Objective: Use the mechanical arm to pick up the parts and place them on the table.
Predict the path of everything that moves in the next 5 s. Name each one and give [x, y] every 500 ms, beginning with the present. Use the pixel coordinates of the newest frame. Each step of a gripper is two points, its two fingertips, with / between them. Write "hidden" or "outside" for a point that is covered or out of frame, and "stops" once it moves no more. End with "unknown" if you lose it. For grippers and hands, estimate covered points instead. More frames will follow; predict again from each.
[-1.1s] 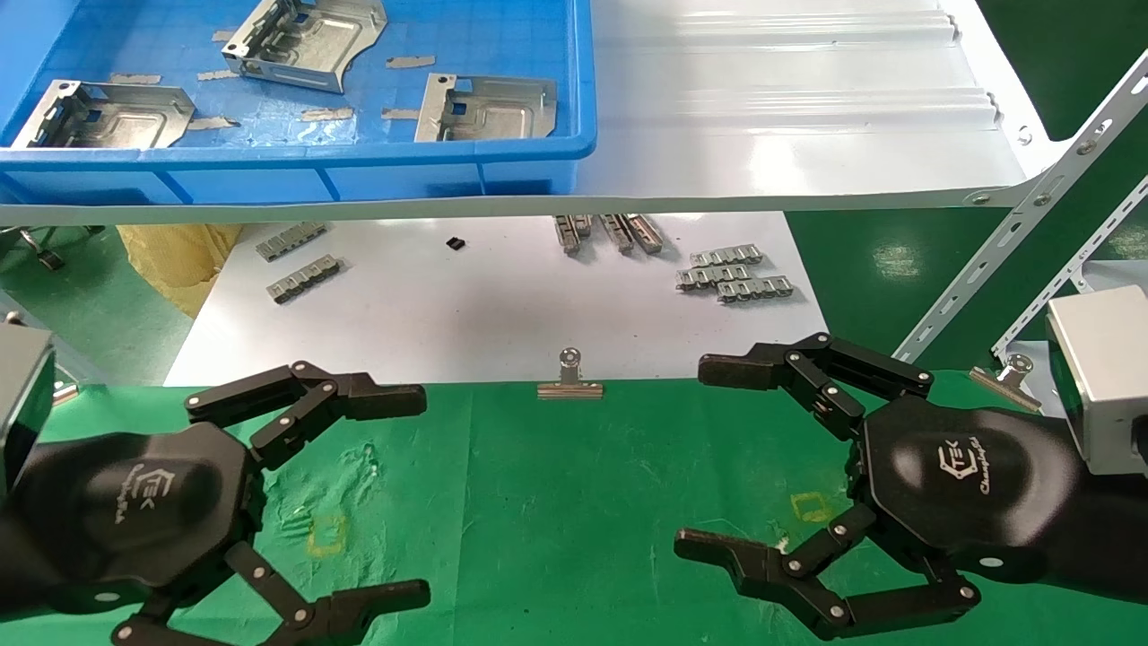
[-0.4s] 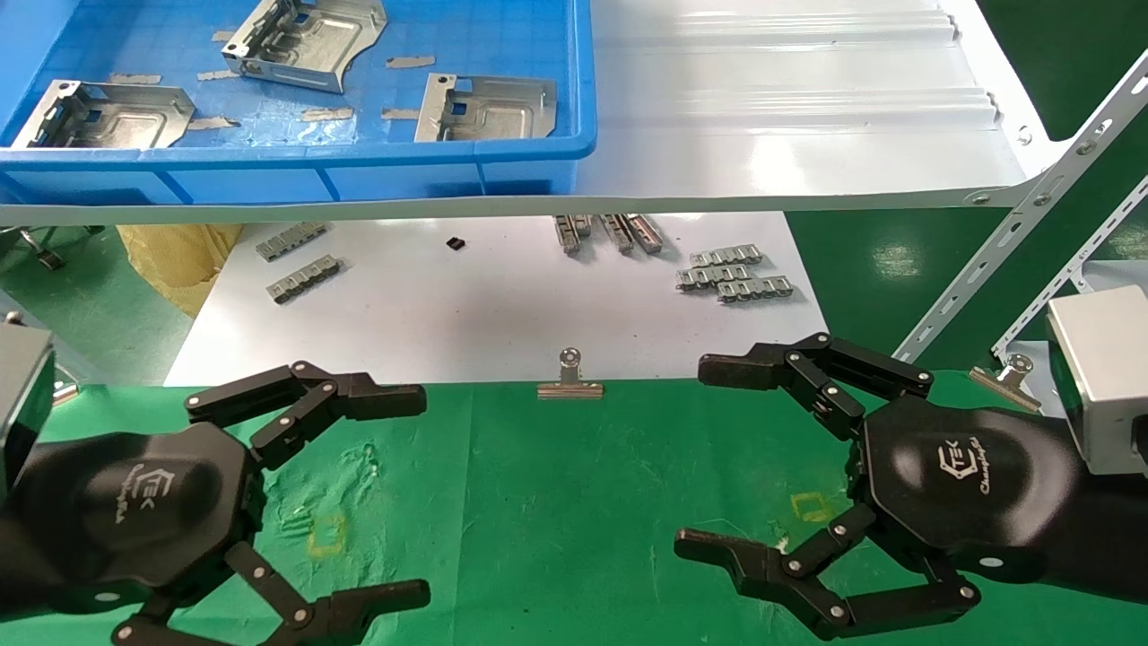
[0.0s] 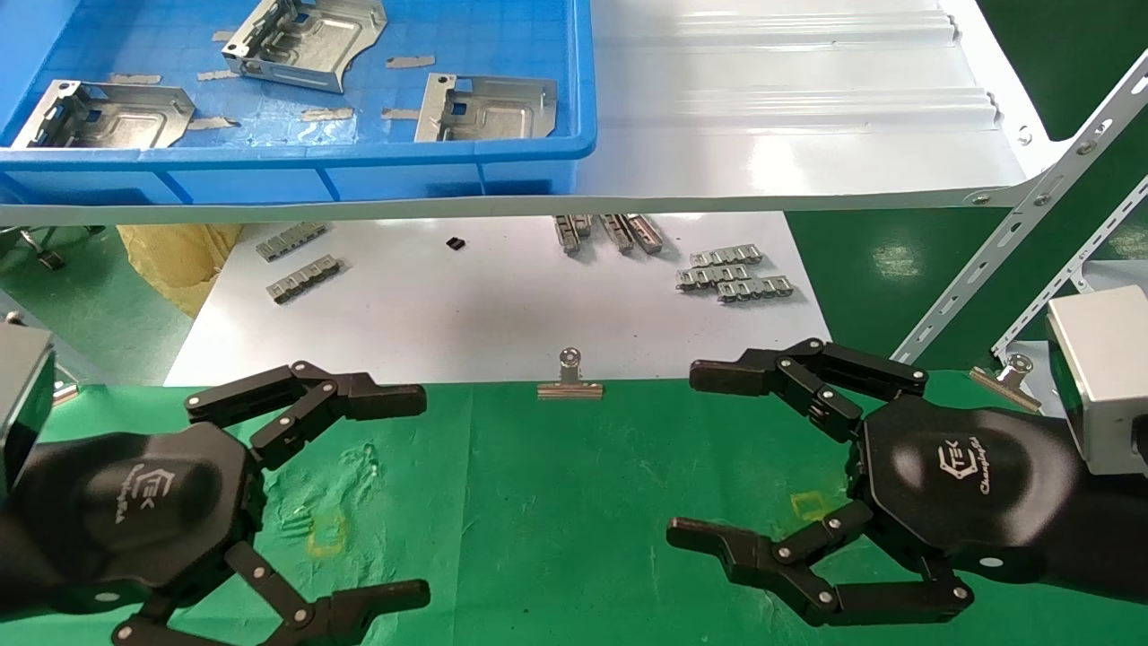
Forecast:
silver metal bracket: [308, 39] [308, 39] [308, 39] [308, 39] [308, 39] [308, 39] [308, 39] [306, 37] [326, 21] [391, 48] [407, 203]
robot's left gripper: [405, 585]/[404, 424] [405, 585]/[404, 424] [405, 544]/[402, 380] [372, 133]/[331, 29] [305, 29]/outside [272, 37]/outside [286, 24]/outside [280, 12]/outside outside outside [399, 178]/[395, 161]
robot's right gripper: [679, 531]/[694, 372] [664, 497]/[676, 394] [658, 459]/[662, 423] [658, 445]/[659, 436] [658, 445]/[659, 436] [658, 445]/[659, 436] [658, 445]/[659, 436] [658, 460]/[662, 423] [664, 498]/[676, 393] [680, 532]/[695, 372] [684, 541]/[700, 367]

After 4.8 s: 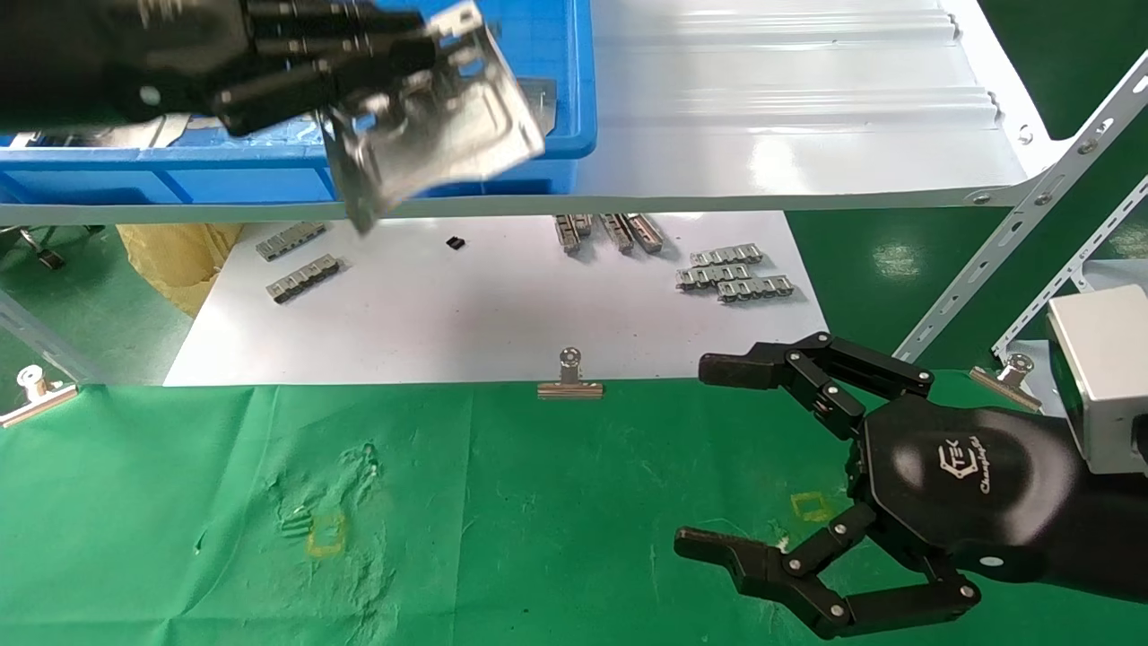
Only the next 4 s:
silver metal bracket: [430, 118] [372, 329] [313, 539] [303, 557] [318, 538] stops
robot's left gripper: [401, 53]/[395, 38] [372, 380]/[373, 363] [328, 513]/[331, 498] [322, 508]/[325, 495] [337, 488]/[340, 469] [335, 444]/[330, 396] [343, 458]/[333, 380] [377, 471]/[365, 377] [399, 488]/[387, 380]

